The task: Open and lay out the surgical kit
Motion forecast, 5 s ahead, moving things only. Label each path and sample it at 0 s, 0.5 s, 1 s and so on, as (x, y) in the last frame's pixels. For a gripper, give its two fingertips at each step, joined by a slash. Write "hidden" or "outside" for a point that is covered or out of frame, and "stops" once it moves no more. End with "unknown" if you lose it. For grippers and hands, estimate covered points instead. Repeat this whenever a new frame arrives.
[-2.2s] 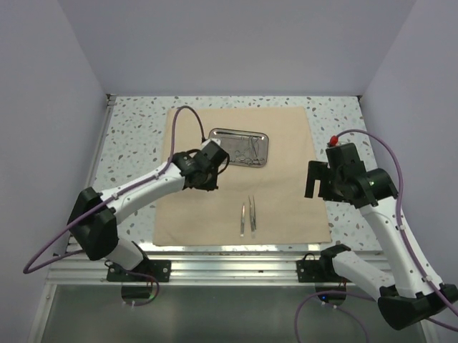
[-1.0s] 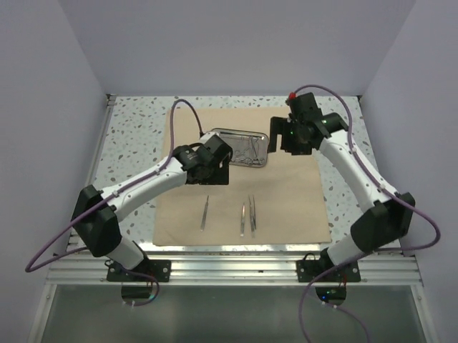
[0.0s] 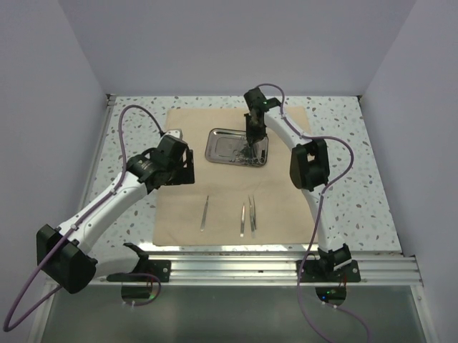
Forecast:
ring-handled steel forceps: (254, 151) (254, 152) (254, 154) (255, 153) (253, 152) (251, 152) (264, 157) (277, 167) (292, 211) (290, 219) (290, 219)
robot's left gripper: (168, 179)/(190, 177) (167, 181)/(189, 180) (168, 182)/(189, 181) (169, 183)/(189, 182) (171, 184)/(191, 184) (172, 182)/(191, 181) (176, 179)/(194, 179) (176, 175)/(195, 175) (174, 168)/(199, 168) (146, 158)/(171, 152) (161, 152)/(185, 148)
robot's right gripper: (250, 143)/(253, 143) (255, 146)/(260, 146) (258, 147)/(263, 147) (259, 149)/(265, 150) (253, 144)/(255, 144) (253, 144)/(253, 144) (256, 137)/(256, 137) (282, 159)/(282, 159) (292, 199)/(293, 199) (275, 177)/(298, 177) (242, 129)/(262, 129)

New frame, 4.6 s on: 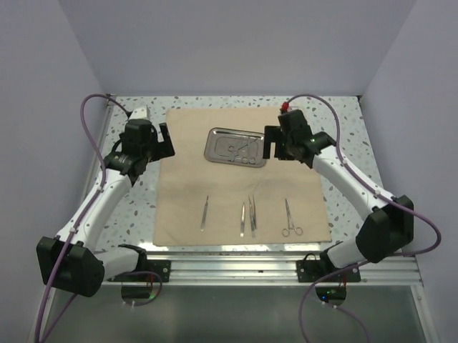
steel scissors: (248, 151) (248, 151) (248, 151) (248, 151) (250, 151) (254, 152) (275, 172) (289, 210) (291, 220) stops
robot's left gripper: (145, 152)/(170, 146) (161, 152)/(185, 149) (158, 159)/(182, 156) (158, 160)/(181, 157) (156, 161)/(179, 158) (158, 154)/(181, 151) (181, 137)/(202, 138) (228, 127)/(247, 133) (237, 137)/(253, 147) (235, 138)/(251, 148) (234, 135)/(243, 141)
robot's right gripper: (266, 154)/(289, 155) (239, 132)/(257, 131) (246, 142)/(255, 141) (246, 144)/(252, 144) (250, 142)/(250, 142) (253, 141)/(253, 141) (276, 163)/(276, 163) (288, 203)/(292, 203) (279, 203)/(301, 202) stops

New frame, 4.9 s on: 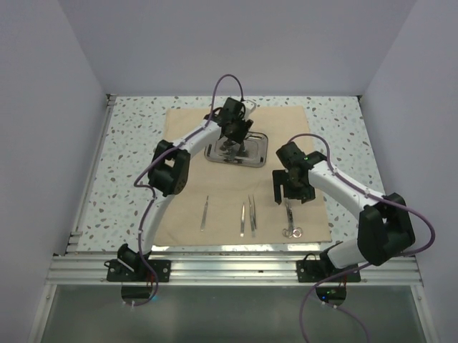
steel scissors: (237, 146) (236, 148) (229, 149) (220, 147) (234, 152) (264, 204) (286, 229) (298, 228) stops
robot's left gripper: (232, 134)/(243, 140) (241, 140)/(241, 140) (233, 140)/(233, 140) (225, 133)/(225, 133) (240, 147)/(240, 147) (274, 200)/(274, 200) (288, 219)/(288, 219) (294, 204)/(299, 204) (225, 154)/(227, 154) (213, 146)/(215, 147) (210, 147)/(214, 149)
robot's right gripper: (280, 203)/(301, 202) (279, 203)/(300, 202) (278, 203)/(299, 202) (276, 199)/(297, 199) (285, 177)/(309, 181) (307, 178)/(333, 187) (319, 175)/(346, 186) (317, 174)/(344, 184) (316, 168)/(343, 177) (309, 161)/(337, 170) (305, 161)/(332, 169)

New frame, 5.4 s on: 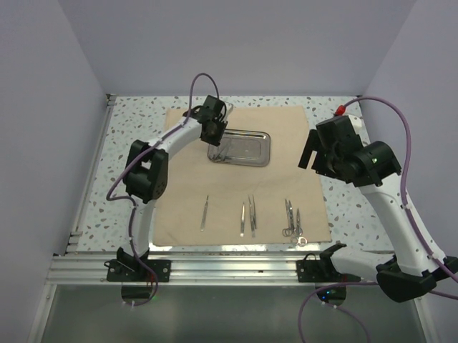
steel scalpel handle: (222, 150) (222, 150) (222, 150) (222, 150) (222, 150) (222, 150) (222, 150) (213, 151) hidden hidden (213, 213)
robot's left gripper: (214, 143)/(218, 145) (214, 150)/(218, 152) (216, 154)/(220, 156) (214, 153)/(219, 155) (216, 154)/(219, 155) (217, 155)/(218, 156) (218, 155)/(219, 156) (211, 154)/(213, 155) (206, 213)/(207, 214) (211, 200)/(223, 202) (224, 150)/(234, 153)
robot's right gripper: (304, 162)/(331, 170) (305, 161)/(332, 169) (304, 161)/(333, 167) (305, 160)/(334, 166) (306, 160)/(335, 166) (306, 161)/(335, 166) (308, 162)/(337, 168) (309, 169)/(338, 175) (305, 175)/(334, 180) (307, 179)/(335, 184) (318, 174)/(349, 180)

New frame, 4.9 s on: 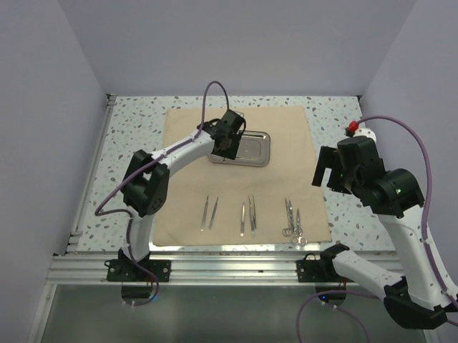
steel scalpel handle: (238, 159) (238, 159) (238, 159) (238, 159) (238, 159) (222, 169) (215, 174) (215, 174) (215, 174) (216, 172) (217, 166)
robot's left gripper: (221, 154)/(232, 157) (223, 156)/(232, 160) (221, 157)/(229, 160) (225, 158)/(228, 159) (226, 158)/(226, 158) (214, 159)/(214, 159) (198, 203)/(205, 204) (205, 177)/(211, 180) (210, 171)/(215, 174) (210, 170)/(215, 174) (217, 166)/(219, 167)
robot's right gripper: (316, 176)/(346, 181) (321, 170)/(352, 177) (318, 169)/(349, 176) (318, 170)/(349, 176) (320, 173)/(351, 179) (314, 182)/(344, 186) (306, 185)/(334, 189) (308, 187)/(337, 191) (306, 185)/(335, 189) (303, 182)/(332, 187) (301, 182)/(330, 185)

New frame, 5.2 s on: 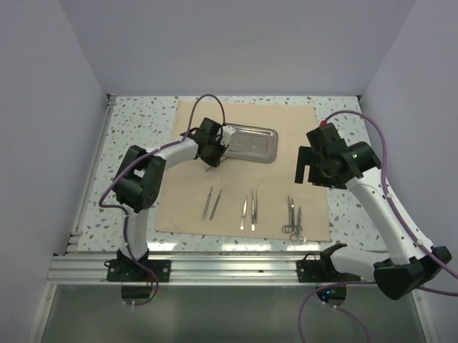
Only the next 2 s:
steel scalpel handle: (217, 164) (218, 166) (212, 168) (210, 181) (213, 204)
robot's left gripper: (218, 168)/(218, 168) (220, 167)/(220, 167) (212, 166)/(212, 166) (213, 192)/(213, 192) (206, 196)/(218, 197)

